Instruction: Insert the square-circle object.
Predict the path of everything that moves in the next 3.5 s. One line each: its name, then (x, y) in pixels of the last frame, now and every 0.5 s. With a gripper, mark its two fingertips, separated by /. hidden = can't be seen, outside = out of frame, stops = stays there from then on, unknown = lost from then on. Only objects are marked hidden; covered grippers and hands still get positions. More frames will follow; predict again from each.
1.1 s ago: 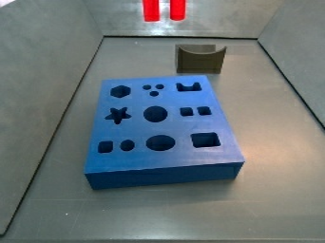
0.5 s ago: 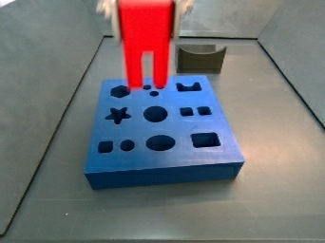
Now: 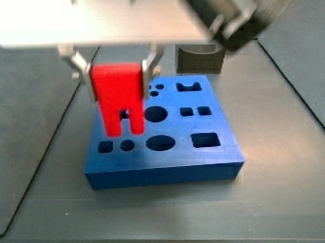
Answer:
red two-pronged peg: (120, 96) (114, 114) (107, 118) (108, 121) (118, 130) (117, 134) (110, 136) (103, 138)
blue board with shaped holes: (161, 132) (161, 132) (161, 132) (163, 133) (165, 133) (163, 131) (157, 129) (151, 129)
gripper: (136, 93)/(105, 95) (128, 117)/(99, 118) (119, 116)/(89, 117) (123, 117)/(94, 117) (131, 132)/(104, 133) (132, 132)/(106, 133) (122, 136)/(97, 137) (114, 137)/(90, 138)

